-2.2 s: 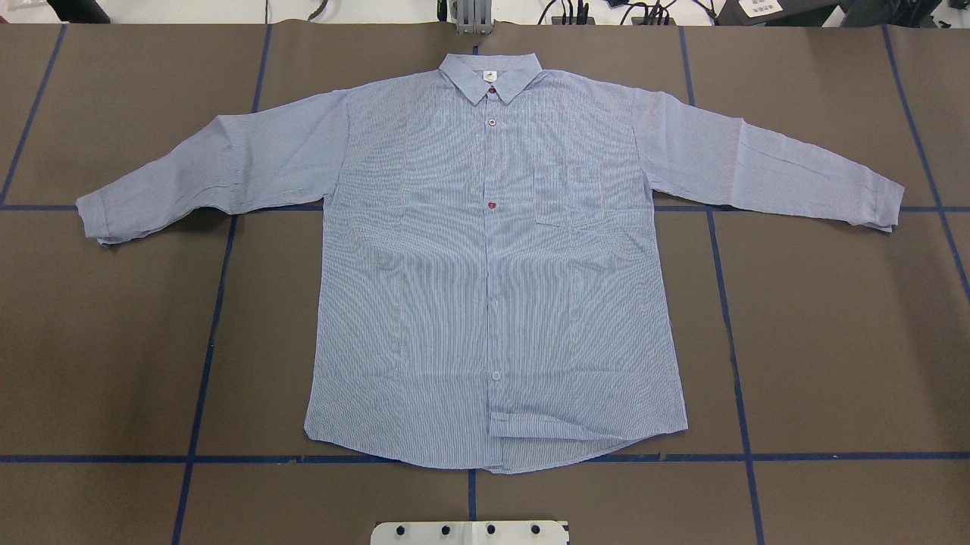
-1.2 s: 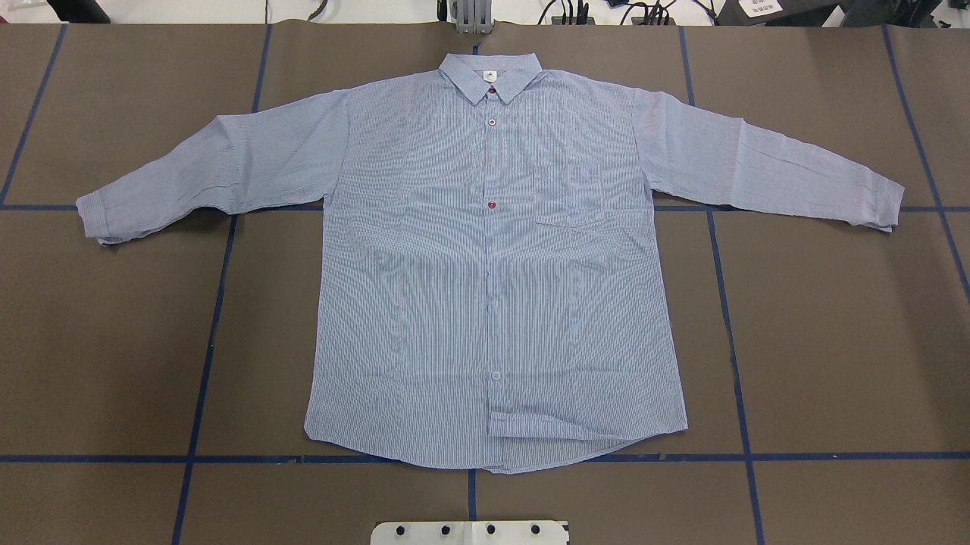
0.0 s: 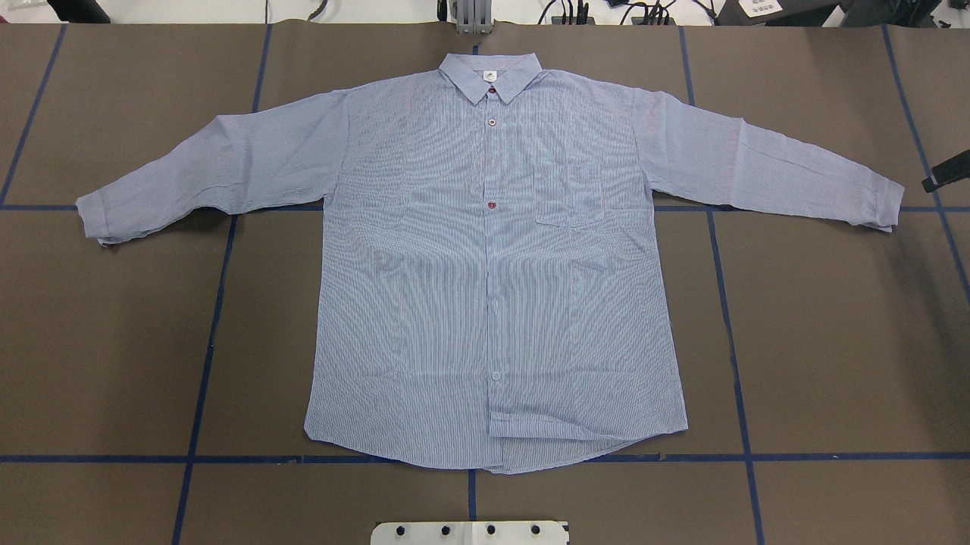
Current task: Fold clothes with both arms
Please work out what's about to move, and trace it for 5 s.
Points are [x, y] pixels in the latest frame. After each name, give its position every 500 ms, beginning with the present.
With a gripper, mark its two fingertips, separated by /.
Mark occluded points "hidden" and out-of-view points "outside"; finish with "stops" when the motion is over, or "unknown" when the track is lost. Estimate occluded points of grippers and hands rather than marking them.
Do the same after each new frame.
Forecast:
robot's right gripper: [906, 182]/[952, 172] [876, 184]/[920, 173] [865, 188]/[907, 173] [881, 194]/[921, 176] [879, 192]/[915, 176] [878, 197]/[913, 182] [880, 199]/[909, 188] [882, 199]/[906, 190] [881, 181]/[887, 178] [883, 153]/[883, 153] [877, 143]/[877, 143]

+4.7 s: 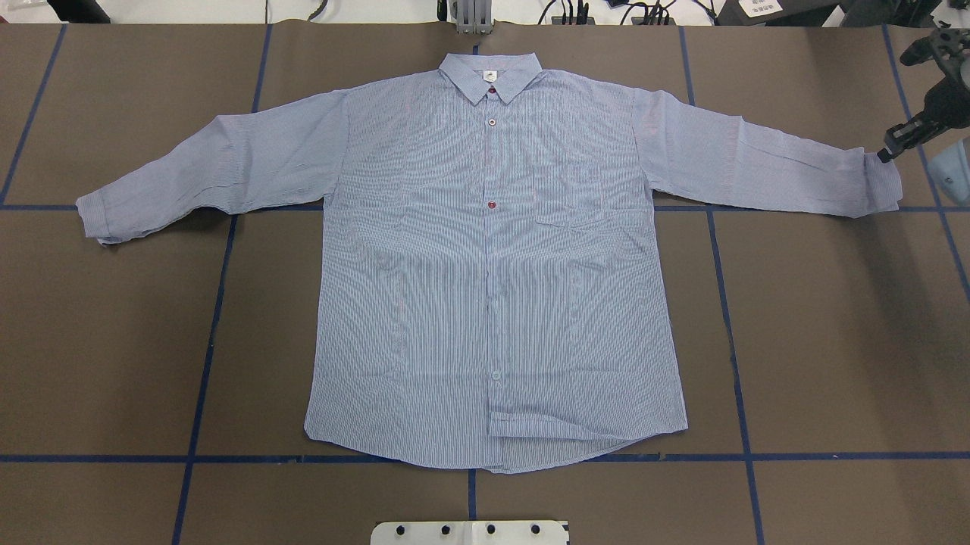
blue striped shirt: [491, 254] [491, 253] [481, 253] [469, 254] [463, 254] stops
robot's right gripper: [881, 149]/[882, 149] [864, 134]/[865, 134] [766, 66]/[766, 66] [612, 34]/[613, 34] [525, 17]/[526, 17] [488, 28]/[489, 28] [462, 66]/[463, 66] [433, 85]/[434, 85] [418, 93]/[419, 93] [426, 111]/[427, 111] [409, 116]/[412, 116]

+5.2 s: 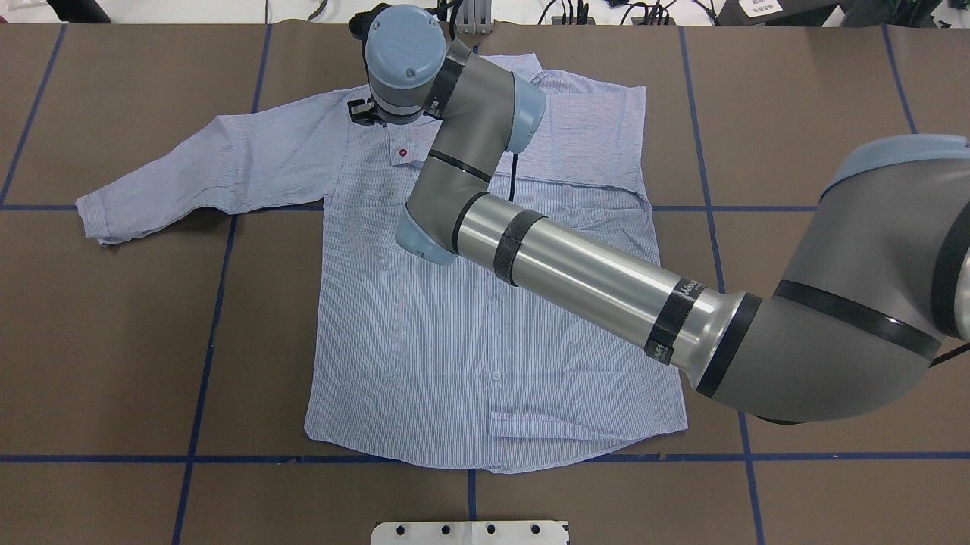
robot's left gripper: outside outside outside outside/[45, 146] [51, 198]/[98, 175] [70, 216]/[113, 198] [84, 222]/[117, 209] [108, 208]/[109, 208] [116, 193]/[117, 193] [164, 133]/[165, 133] [248, 86]/[249, 86]
robot's right gripper: [386, 122]/[407, 118] [351, 120]/[407, 116] [413, 138]/[474, 138] [528, 161]/[591, 155] [614, 163]/[679, 153] [621, 168]/[685, 158] [621, 167]/[685, 157] [627, 159]/[692, 151] [639, 169]/[704, 162] [686, 203]/[750, 198] [747, 245]/[812, 238]

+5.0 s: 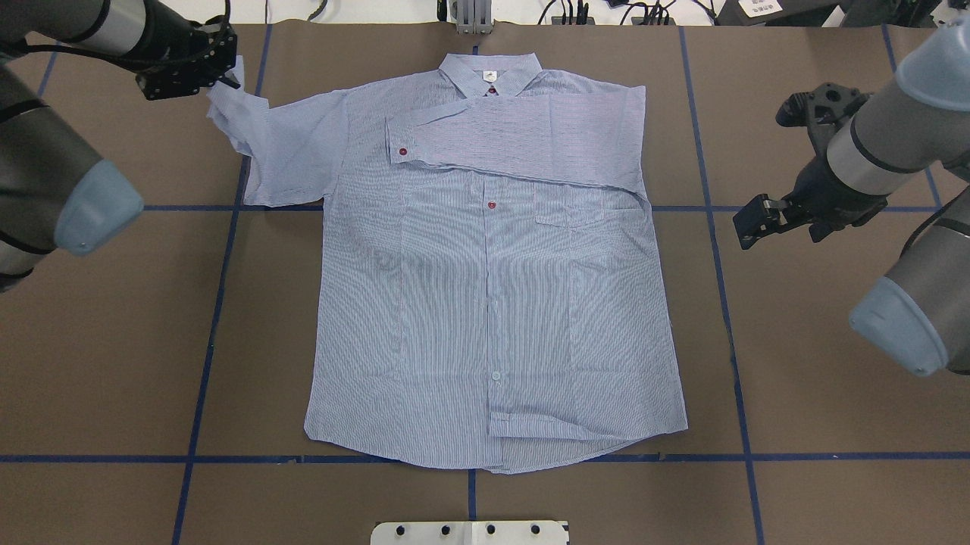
blue striped shirt: [476, 260] [487, 265] [491, 266] stops
robot's left gripper: [238, 87]/[239, 86] [377, 126]/[378, 125] [443, 145]/[444, 144] [493, 137]/[494, 137] [509, 131]/[510, 131] [535, 120]/[536, 120] [534, 123]/[535, 122] [549, 120]/[549, 120] [553, 123]/[554, 123] [555, 149]/[556, 149] [577, 168]/[588, 168]

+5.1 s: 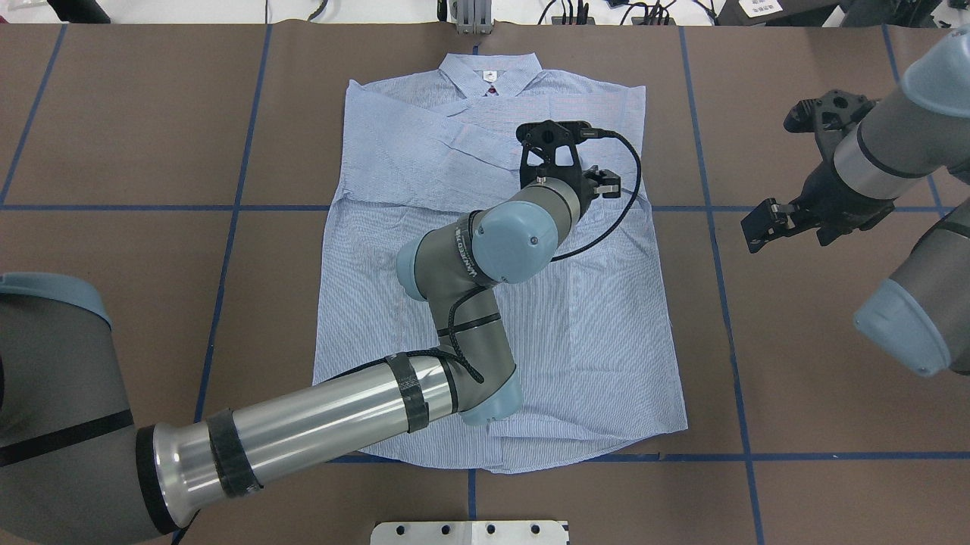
robot's left gripper: [581, 171]/[600, 171] [586, 172]/[645, 172] [535, 161]/[592, 160] [417, 185]/[469, 184] [329, 213]/[382, 212] [287, 230]/[345, 229] [291, 230]/[350, 230] stops
robot's right gripper: [752, 246]/[817, 239] [749, 239]/[814, 233] [735, 230]/[797, 225] [686, 252]/[746, 251] [632, 309]/[692, 309] [627, 373]/[687, 371] [654, 395]/[710, 394] [660, 409]/[705, 408] [661, 423]/[701, 422] [669, 427]/[703, 425] [671, 429]/[702, 427]

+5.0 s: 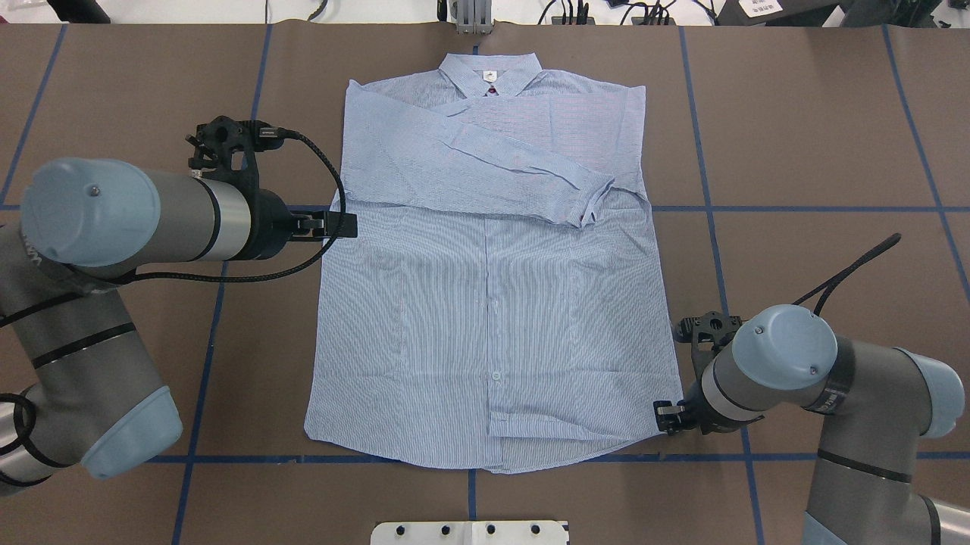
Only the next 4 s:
robot's left gripper: [295, 229]/[354, 228] [295, 229]/[354, 228] [295, 229]/[354, 228] [296, 229]/[354, 228] [292, 238]/[350, 237] [289, 352]/[346, 347] [291, 439]/[346, 431] [301, 445]/[344, 439] [290, 442]/[333, 436]
robot's right gripper: [671, 428]/[702, 427] [670, 432]/[699, 430] [675, 434]/[692, 433] [681, 434]/[683, 434] [673, 437]/[674, 437] [669, 427]/[670, 427] [668, 422]/[669, 422] stops

